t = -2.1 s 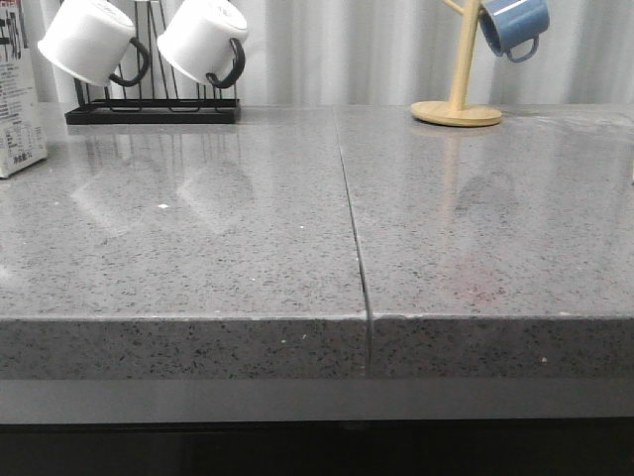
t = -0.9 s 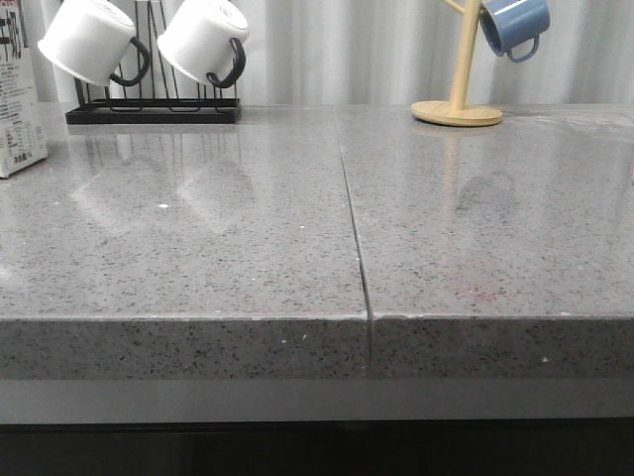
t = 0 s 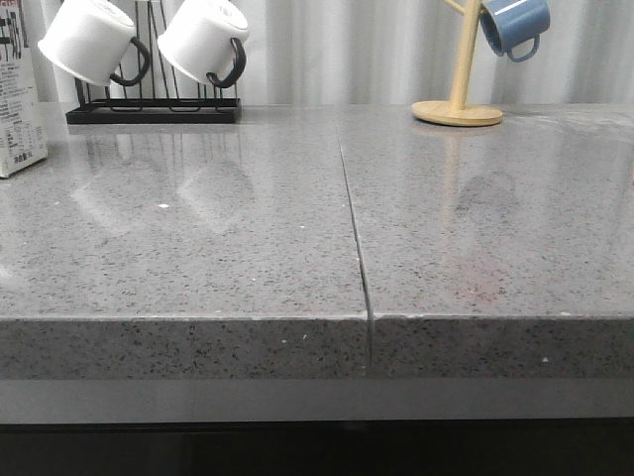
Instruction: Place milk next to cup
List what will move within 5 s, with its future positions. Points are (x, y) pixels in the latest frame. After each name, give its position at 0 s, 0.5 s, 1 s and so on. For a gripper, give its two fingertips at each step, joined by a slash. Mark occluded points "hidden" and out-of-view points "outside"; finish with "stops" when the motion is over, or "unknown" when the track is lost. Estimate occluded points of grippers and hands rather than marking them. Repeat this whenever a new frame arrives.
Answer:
cream HOME mug: hidden hidden hidden hidden hidden (570, 112) (440, 83) (365, 118) (365, 122) (365, 126) (365, 130)
robot's right gripper: outside outside outside outside outside outside (436, 81)/(438, 81) (399, 116)/(401, 116) (391, 120)/(410, 118) (396, 118)/(416, 116) (433, 128)/(454, 126)

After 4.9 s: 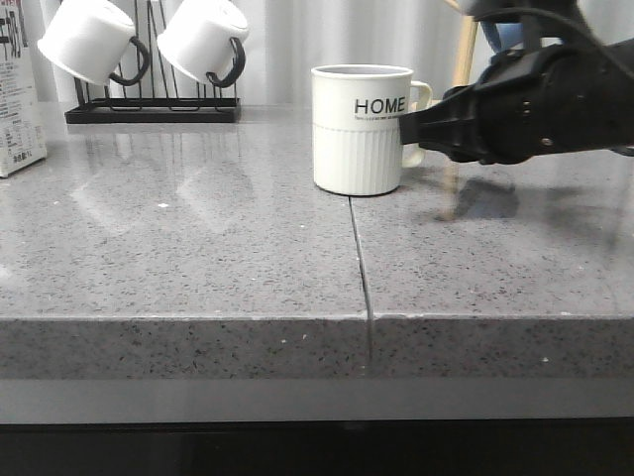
robot's right gripper: (420, 132)/(441, 130) (534, 65)/(537, 65) outside outside outside outside outside outside outside outside outside

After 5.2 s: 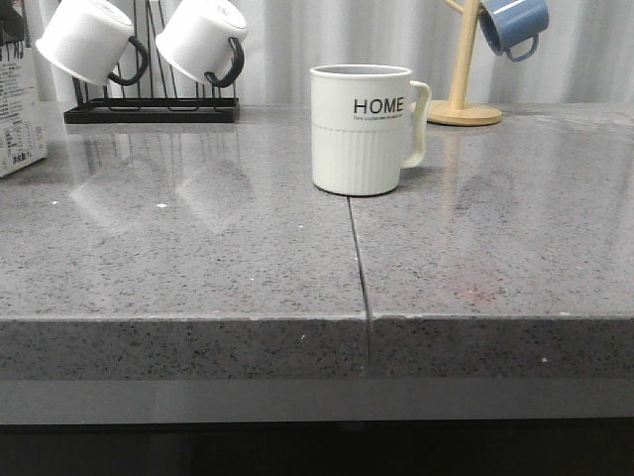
blue and white milk carton: (16, 87) (27, 67) (38, 48) (140, 59) (225, 72) (248, 86) (250, 90) stops
robot's left gripper: outside outside outside (118, 10)/(173, 5) (213, 6)/outside (237, 41)/(290, 35) (226, 54)/(308, 46) (183, 51)/(271, 42) outside outside outside

